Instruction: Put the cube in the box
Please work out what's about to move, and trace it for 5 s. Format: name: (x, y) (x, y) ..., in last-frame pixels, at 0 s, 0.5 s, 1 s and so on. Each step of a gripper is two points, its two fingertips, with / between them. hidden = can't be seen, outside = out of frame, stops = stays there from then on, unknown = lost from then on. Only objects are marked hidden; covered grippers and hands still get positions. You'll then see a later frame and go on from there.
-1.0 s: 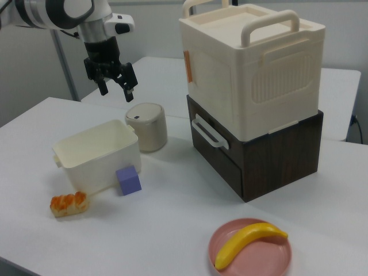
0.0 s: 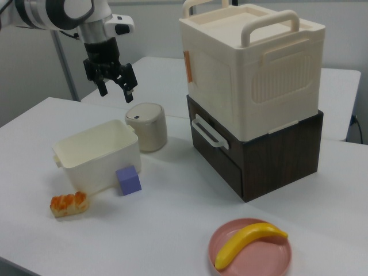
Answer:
purple cube: (128, 180) (128, 180) (128, 180) (128, 180) (128, 180) (128, 180) (128, 180) (129, 180) (131, 179) (132, 179) (128, 160)
gripper: (130, 101)/(106, 96) (128, 116)/(97, 118) (131, 136)/(101, 144) (132, 147)/(104, 156) (133, 157)/(106, 168) (136, 161)/(110, 172) (140, 166)/(115, 177) (144, 173)/(120, 185) (145, 176)/(121, 187) (142, 179)/(127, 186) (147, 166)/(132, 173)

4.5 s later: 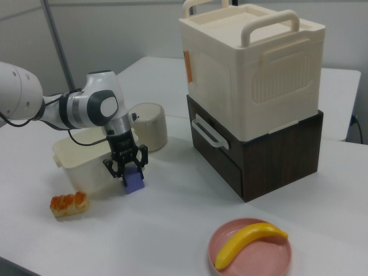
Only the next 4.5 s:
purple cube: (132, 179) (128, 159) (125, 140) (119, 123) (102, 125) (96, 137) (101, 157) (102, 163) stops
gripper: (142, 179)/(127, 186) (147, 165)/(132, 172) (144, 133)/(128, 138) (129, 126)/(112, 129) (104, 123)/(88, 127) (107, 123)/(79, 129) (108, 121)/(81, 124) (132, 105)/(111, 99) (134, 93)/(114, 86) (127, 93)/(106, 86)

